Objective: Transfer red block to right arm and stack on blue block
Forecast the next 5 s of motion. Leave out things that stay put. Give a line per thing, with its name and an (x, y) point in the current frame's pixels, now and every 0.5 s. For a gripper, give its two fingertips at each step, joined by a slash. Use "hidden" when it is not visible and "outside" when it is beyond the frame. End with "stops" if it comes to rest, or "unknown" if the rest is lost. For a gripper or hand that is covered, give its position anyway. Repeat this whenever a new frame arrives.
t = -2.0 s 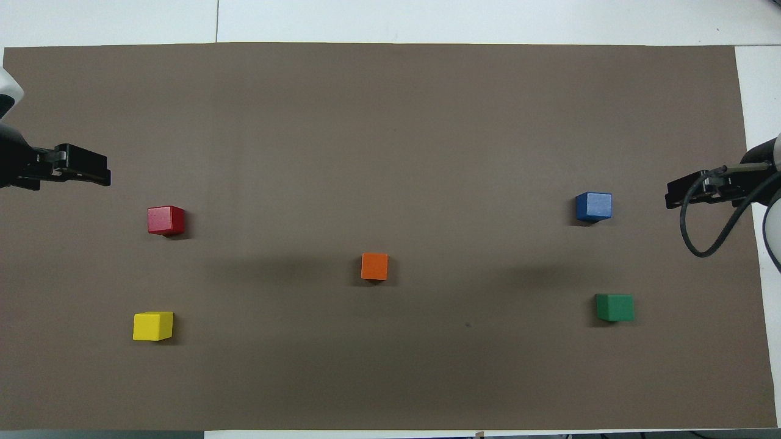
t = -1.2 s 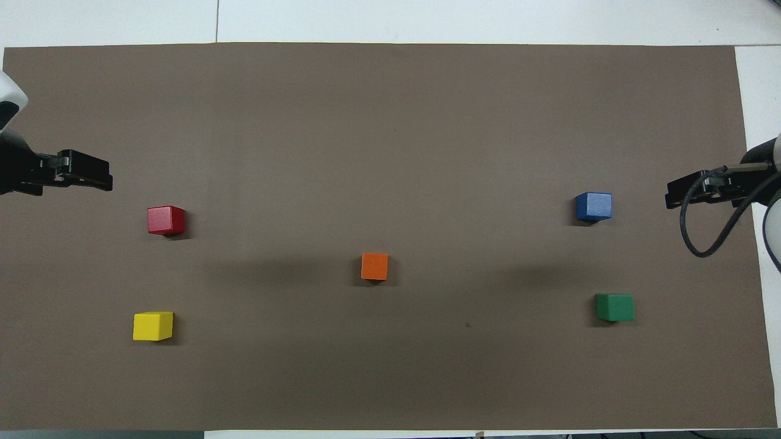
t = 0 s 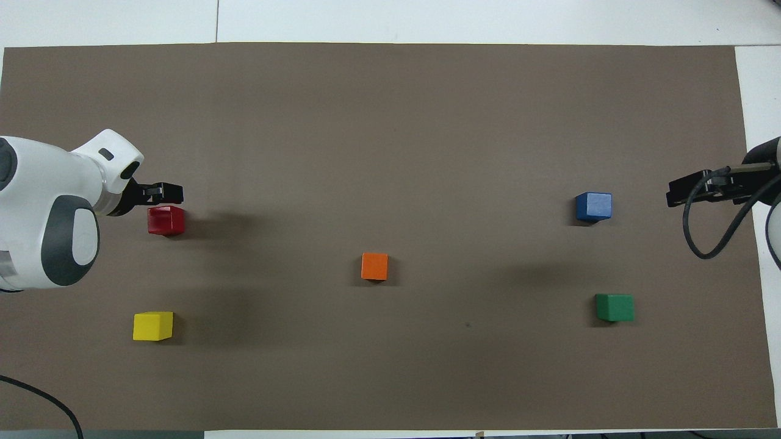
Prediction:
red block: (166, 221) (166, 221) (169, 220) (195, 216) (267, 207) (317, 202) (343, 195) (364, 201) (368, 209) stops
robot's left gripper: (173, 196)/(126, 200) (175, 205)/(131, 210) (176, 212)/(151, 215) (202, 202)/(180, 215) (291, 184)/(277, 216) (322, 180)/(319, 221) (350, 176)/(354, 215) (365, 186)/(371, 222) (363, 192)/(370, 227) stops
robot's right gripper: (734, 196)/(673, 199) (641, 197)/(605, 198) (543, 200)/(545, 183) (483, 192)/(513, 172) (406, 208)/(445, 184) (370, 216)/(406, 193) (363, 217)/(399, 194) (354, 214)/(384, 194) (351, 211)/(380, 197) (350, 209)/(376, 195) (349, 203)/(367, 194)

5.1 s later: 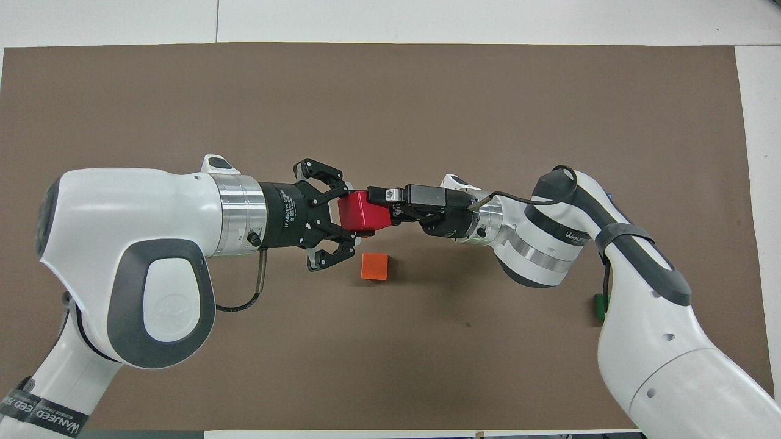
red block: (365, 211) (363, 207) (373, 190) (443, 175) (550, 175) (612, 177) (623, 174) (623, 183) (620, 190) (612, 194) (606, 197)
robot's left gripper: (362, 194)/(368, 228) (354, 182)/(363, 231) (252, 171)/(251, 234) (180, 181)/(161, 237) (112, 221)/(51, 244) (114, 209)/(50, 214) (95, 200)/(33, 201) (101, 201)/(39, 200) (103, 195)/(39, 192) (101, 187)/(35, 184) (106, 188)/(39, 184)
robot's right gripper: (350, 203)/(367, 193) (349, 195)/(364, 184) (352, 180)/(361, 162) (440, 163)/(434, 139) (559, 164)/(534, 153) (628, 161)/(595, 158) (633, 158)/(603, 154) (638, 171)/(609, 167) (636, 180)/(608, 175) (626, 181)/(598, 177) (614, 183)/(587, 180)

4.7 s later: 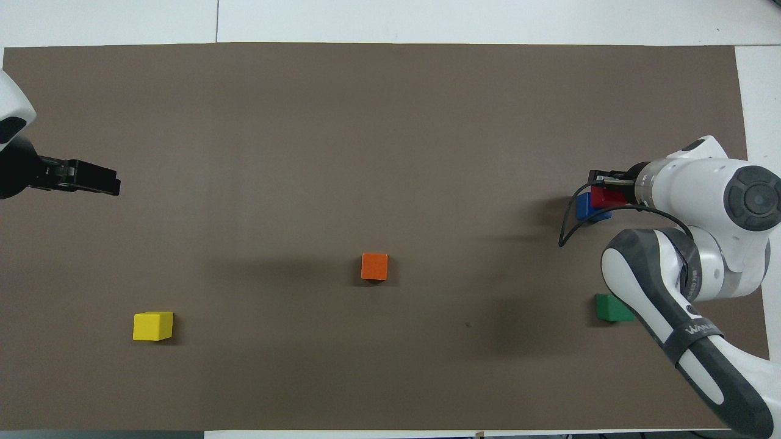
robot's left gripper: (108, 185)/(43, 181) (106, 194)/(40, 189) (98, 197)/(31, 193) stops
robot's right gripper: (623, 181)/(596, 177) (613, 185)/(586, 182) (614, 187)/(588, 183) (617, 187)/(590, 183) (625, 188)/(599, 184) (622, 188)/(596, 184) (616, 189)/(589, 185) (616, 190)/(590, 186) (617, 190)/(589, 186) (632, 190)/(586, 184) (663, 183)/(610, 176)

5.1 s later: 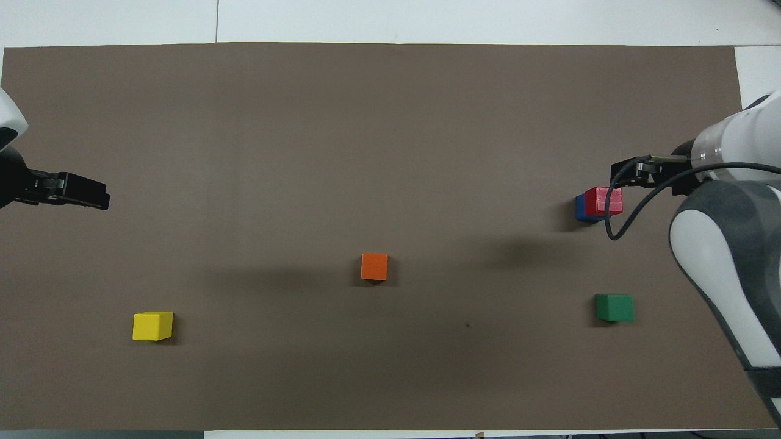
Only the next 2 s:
robot's right gripper: (675, 188)/(618, 182) (726, 212)/(660, 211) (735, 206)/(669, 206) (742, 202)/(676, 201) (746, 202)/(680, 201)

